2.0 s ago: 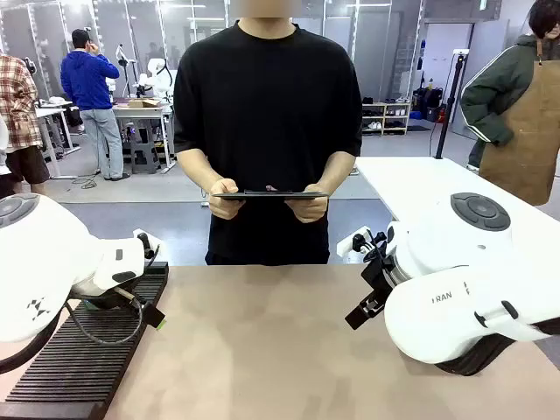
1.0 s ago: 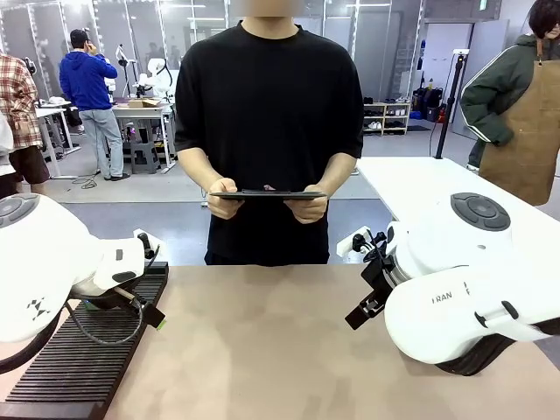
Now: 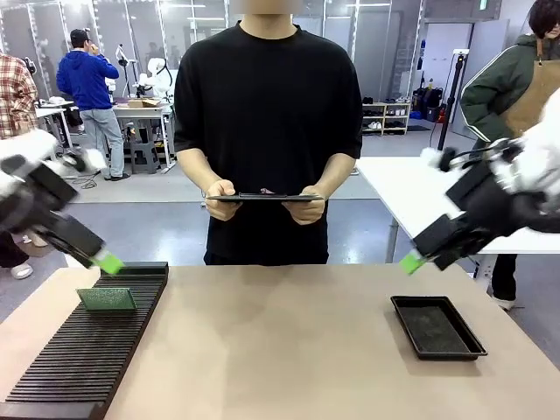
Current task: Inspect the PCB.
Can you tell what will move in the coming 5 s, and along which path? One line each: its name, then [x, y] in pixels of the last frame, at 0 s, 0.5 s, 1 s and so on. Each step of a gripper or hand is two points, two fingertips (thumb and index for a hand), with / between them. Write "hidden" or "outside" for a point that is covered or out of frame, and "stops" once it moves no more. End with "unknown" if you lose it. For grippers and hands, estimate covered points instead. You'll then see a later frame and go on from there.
robot's left gripper: [121, 273]/[100, 265] outside outside outside outside [16, 268]/[15, 223] [54, 286]/[65, 242] [53, 284]/[64, 239] [55, 293]/[74, 251] [60, 298]/[79, 262] [70, 309]/[86, 277]
robot's right gripper: [433, 268]/[402, 270] [529, 256]/[510, 237] outside stops

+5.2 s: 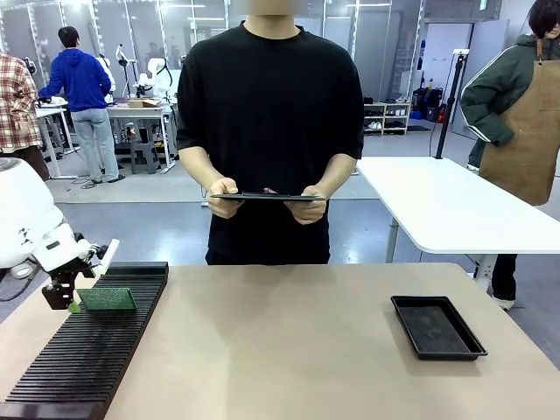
green circuit board: [107, 299] [107, 299] [107, 299] [107, 297] [101, 273] [125, 257] [150, 242] [165, 251] [178, 265] stops
clipboard with paper: [270, 197] [270, 197] [269, 197] [270, 197] [270, 198] [270, 197] [270, 195] [276, 197] [283, 199] [285, 197] [291, 196]
pen: [270, 191] [271, 191] [270, 191] [271, 191] [271, 192] [272, 190] [272, 189] [278, 191] [286, 193] [289, 192] [295, 192]
hand on the left: [235, 191]/[244, 202] [236, 191]/[244, 202] [235, 191]/[243, 202] [236, 191]/[244, 203] [236, 191]/[244, 203] [235, 189]/[243, 202] [233, 188]/[243, 201] [220, 194]/[233, 203] [205, 202]/[222, 207] [193, 205]/[214, 212] [183, 224]/[195, 239]
hand on the right: [304, 192]/[284, 203] [304, 192]/[285, 203] [304, 192]/[285, 203] [304, 193]/[285, 204] [304, 194]/[285, 204] [305, 193]/[286, 203] [306, 192]/[286, 201] [310, 192]/[292, 203] [315, 192]/[299, 205] [317, 191]/[301, 203] [320, 190]/[305, 203]
robot's left gripper: [76, 309]/[92, 278] [89, 312]/[98, 294] [93, 309]/[98, 299] [95, 305]/[96, 304] [87, 281]/[88, 280] [108, 270]/[108, 269] [153, 256]/[153, 256] [180, 274]/[180, 274] [181, 278]/[181, 278] stops

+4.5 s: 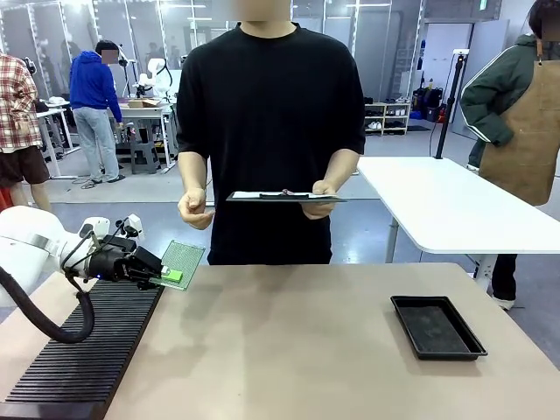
green circuit board: [178, 265] [178, 265] [178, 265] [178, 265] [178, 265] [178, 265] [182, 263] [193, 251] [207, 233] [215, 215] [237, 188]
clipboard with paper: [285, 197] [291, 196] [299, 193] [307, 190] [315, 186] [306, 189] [302, 200] [305, 207] stops
pen: [289, 192] [295, 192] [303, 189] [312, 185] [321, 181] [314, 183] [311, 195] [314, 204] [315, 209] [314, 209] [311, 206]
hand on the left: [193, 205]/[214, 212] [183, 224]/[195, 239] [182, 234]/[191, 246] [183, 241]/[192, 247] [184, 248]/[193, 248] [184, 248]/[193, 248] [187, 245]/[196, 244] [199, 232]/[208, 232] [214, 214]/[218, 219] [220, 201]/[218, 209] [236, 179]/[234, 188]
hand on the right: [317, 191]/[301, 203] [320, 190]/[305, 203] [326, 187]/[310, 199] [332, 183]/[315, 195] [338, 179]/[319, 191] [324, 180]/[307, 196] [325, 189]/[310, 209] [331, 197]/[317, 217] [335, 201]/[323, 222] stops
robot's left gripper: [181, 279]/[181, 279] [181, 279]/[182, 279] [181, 279]/[182, 279] [181, 279]/[182, 279] [182, 278]/[182, 279] [182, 278]/[182, 279] [180, 274]/[181, 282] [176, 268]/[178, 286] stops

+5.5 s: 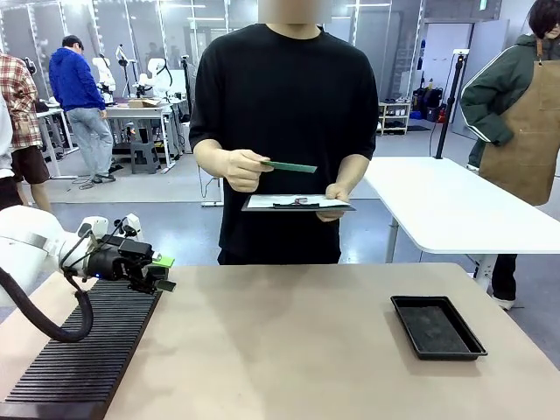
green circuit board: [285, 166] [289, 165] [290, 168] [299, 171] [312, 163] [352, 146] [375, 167] [369, 185] [359, 200] [351, 212] [355, 211]
clipboard with paper: [297, 203] [298, 205] [304, 204] [306, 204] [310, 205] [326, 205] [328, 208] [325, 213] [320, 219] [318, 224] [322, 221]
pen: [301, 200] [303, 202] [309, 203] [310, 203] [314, 204] [333, 202] [333, 206] [330, 212] [328, 218] stops
hand on the left: [269, 159]/[272, 168] [271, 160]/[276, 169] [273, 161]/[280, 169] [283, 164]/[289, 173] [290, 157]/[302, 174] [335, 147]/[347, 164] [352, 163]/[357, 174] [348, 178]/[350, 189] [341, 193]/[341, 204] [336, 204]/[334, 216] [339, 203]/[338, 215]
hand on the right: [331, 196]/[317, 213] [332, 197]/[318, 216] [336, 197]/[324, 217] [338, 197]/[326, 217] [341, 199]/[329, 218] [351, 197]/[338, 216] [352, 198]/[340, 218] [346, 201]/[335, 221] [339, 203]/[330, 224] [335, 205]/[328, 226] [342, 205]/[334, 224]
robot's left gripper: [173, 265]/[175, 286] [123, 231]/[115, 258] [27, 223]/[6, 249] outside outside stops
robot's right gripper: outside outside outside outside outside outside outside outside outside outside [544, 243]/[548, 184]

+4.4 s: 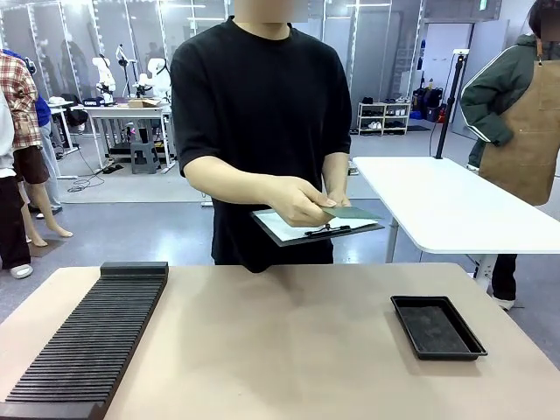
hand on the right: [333, 206]/[326, 226] [340, 205]/[333, 225] [347, 204]/[339, 224] [350, 205]/[340, 223] [349, 207]/[339, 224] stops
robot's right gripper: outside [558, 246]/[558, 191] [471, 246]/[476, 188] [420, 245]/[422, 189] [393, 248]/[392, 195] [369, 243]/[369, 191] [349, 229]/[349, 202] [342, 227]/[342, 207] [339, 218]/[339, 216] stops

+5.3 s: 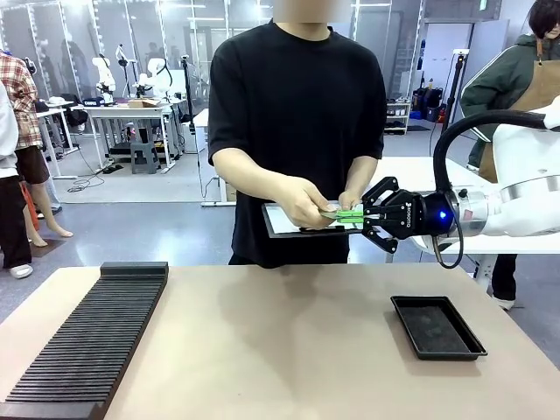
green circuit board: [349, 215] [348, 215] [347, 215] [347, 215] [347, 215] [361, 215] [437, 242] [431, 280] [428, 297] [427, 300] [432, 301]
clipboard with paper: [318, 220] [314, 223] [309, 228] [308, 227] [303, 226] [288, 217] [270, 208] [263, 196] [269, 204] [257, 206] [255, 207]
pen: [322, 220] [320, 223] [317, 227] [315, 226] [305, 226] [291, 217] [271, 204] [255, 178] [247, 166] [238, 163] [235, 164]
hand on the left: [335, 208]/[333, 220] [331, 194]/[334, 238] [306, 187]/[306, 248] [265, 202]/[273, 223] [247, 208]/[253, 217] [281, 202]/[279, 213] [277, 203]/[265, 207] [250, 174]/[250, 184] [252, 158]/[265, 163] [224, 141]/[244, 155] [214, 144]/[239, 157]
hand on the right: [345, 207]/[334, 224] [337, 208]/[331, 225] [330, 209]/[325, 226] [327, 208]/[323, 225] [326, 208]/[321, 225] [322, 204]/[315, 220] [310, 197]/[305, 209] [307, 192]/[295, 199] [313, 197]/[302, 206] [301, 201]/[295, 210] [299, 201]/[294, 212]
robot's right gripper: [339, 218]/[339, 217] [339, 218]/[339, 217] [339, 218]/[339, 217] [339, 218]/[339, 217] [339, 218]/[339, 217] [357, 222]/[357, 221] [432, 267]/[431, 266] [431, 311]/[430, 311] [427, 324]/[426, 324] [425, 325]/[424, 324] [432, 328]/[431, 328]

